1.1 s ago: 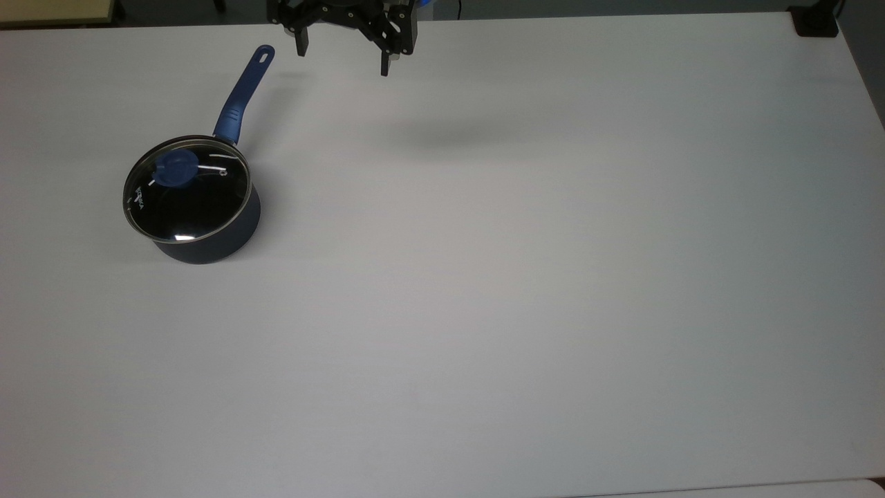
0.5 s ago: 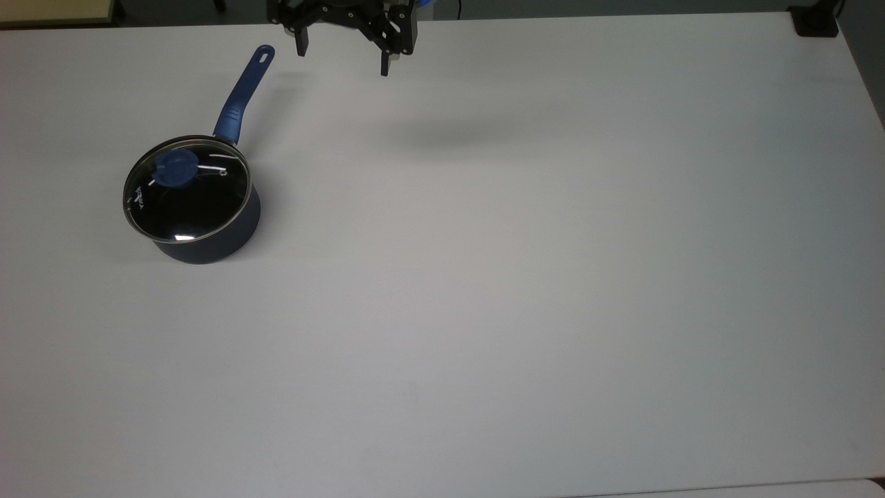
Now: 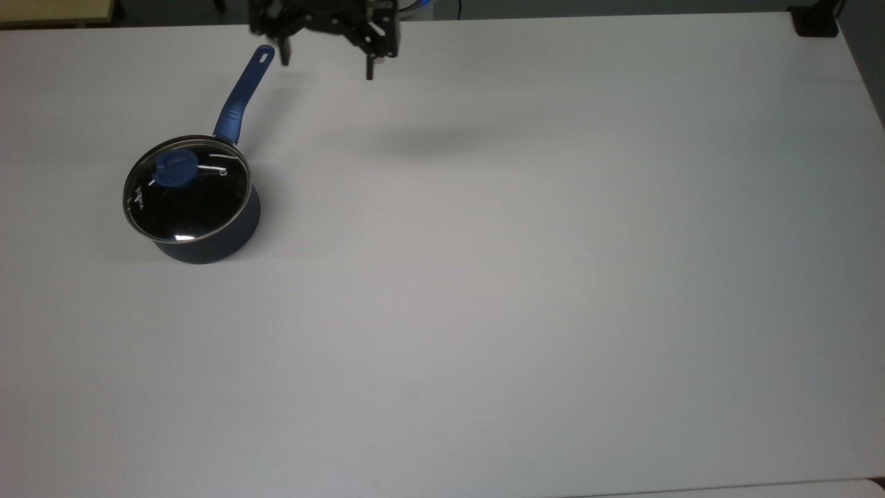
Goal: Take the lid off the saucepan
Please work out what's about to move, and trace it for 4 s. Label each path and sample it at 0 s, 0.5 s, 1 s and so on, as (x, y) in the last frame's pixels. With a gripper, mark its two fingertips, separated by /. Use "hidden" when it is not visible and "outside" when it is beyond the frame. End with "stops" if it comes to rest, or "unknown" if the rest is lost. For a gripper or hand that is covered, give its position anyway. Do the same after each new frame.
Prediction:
glass lid with blue knob: (187, 188) (187, 188) (187, 188) (189, 189) (217, 184) (312, 174) (410, 170) (430, 172) (436, 173)
gripper: (288, 63)/(364, 77) (177, 108)/(250, 119) (132, 143)/(202, 149) (149, 170)/(210, 175) (161, 169)/(201, 171) (289, 171)/(330, 168) (405, 161)/(439, 157) (412, 164)/(453, 162) (412, 111)/(479, 112)

